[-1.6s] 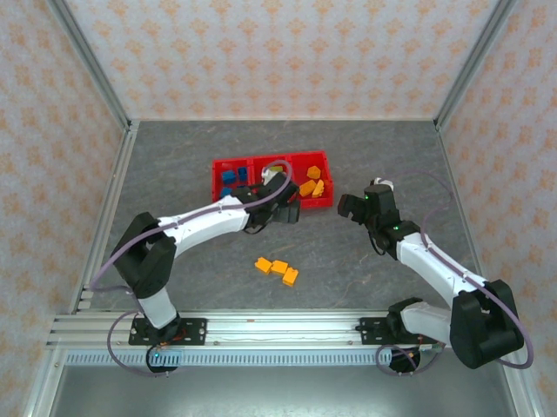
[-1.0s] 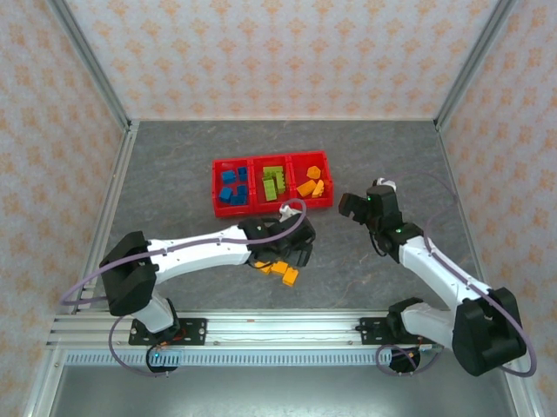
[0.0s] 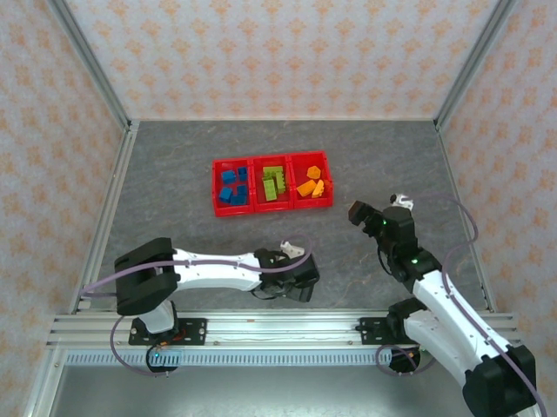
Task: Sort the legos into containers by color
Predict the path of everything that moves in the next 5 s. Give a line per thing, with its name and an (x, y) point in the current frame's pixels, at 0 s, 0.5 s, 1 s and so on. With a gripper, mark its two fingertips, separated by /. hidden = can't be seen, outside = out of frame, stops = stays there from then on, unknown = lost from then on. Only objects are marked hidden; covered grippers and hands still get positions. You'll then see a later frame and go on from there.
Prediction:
robot's left gripper: (276, 280)/(304, 288) (276, 277)/(296, 281) (284, 275)/(295, 278) (292, 234)/(302, 235) (305, 159)/(315, 159) (297, 168)/(312, 171) (288, 163)/(317, 169) (255, 216)/(285, 225) (244, 244)/(271, 258) (250, 251)/(271, 265) (259, 249)/(278, 260)
robot's right gripper: (358, 205)/(384, 218) (359, 209)/(386, 222) (362, 209)/(388, 223) (364, 206)/(391, 220) (361, 201)/(387, 215) (364, 200)/(391, 213) (364, 201)/(391, 214) (350, 202)/(376, 214) (328, 198)/(353, 209) (328, 193)/(353, 204) (332, 193)/(357, 204)

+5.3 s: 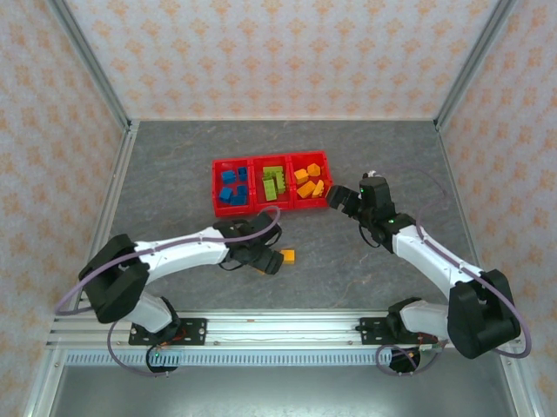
orange lego brick: (261, 264) hidden hidden hidden hidden (306, 178) stops
robot's left gripper: (250, 250)/(274, 262) (246, 253)/(270, 266) (250, 261)/(267, 270) (256, 253)/(267, 258) (288, 176)/(301, 179) (295, 167)/(310, 168) (298, 159)/(326, 160) (280, 179)/(311, 183) (269, 241)/(297, 246) (277, 249)/(297, 250) (281, 253)/(293, 254)
robot's right gripper: (333, 193)/(359, 204) (334, 194)/(359, 205) (336, 192)/(363, 203) (342, 192)/(370, 202) (351, 189)/(380, 200) (363, 193)/(392, 204) (363, 194)/(393, 205) (358, 197)/(388, 207) (346, 201)/(374, 211) stops

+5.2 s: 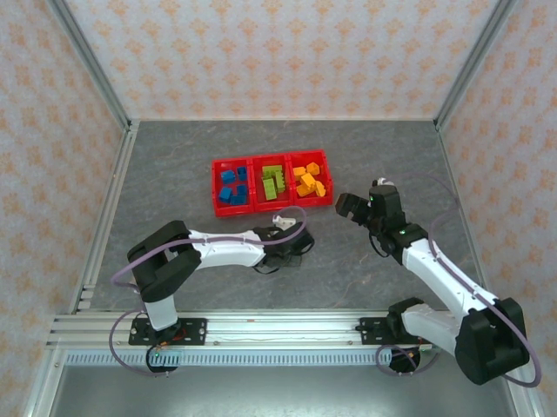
robot's left gripper: (282, 253)/(295, 254) (308, 217)/(321, 219) (304, 155)/(317, 156) (304, 161)/(316, 162) (297, 148)/(325, 151) (250, 131)/(285, 135) (176, 194)/(212, 191) (157, 207)/(193, 199) (151, 205)/(183, 197) (153, 196)/(184, 189) (154, 195)/(185, 188)
robot's right gripper: (344, 200)/(371, 210) (346, 198)/(374, 208) (355, 194)/(384, 205) (358, 200)/(386, 211) (358, 200)/(386, 211) (356, 194)/(385, 205) (375, 191)/(406, 200) (371, 192)/(402, 198) (379, 189)/(409, 196) stops

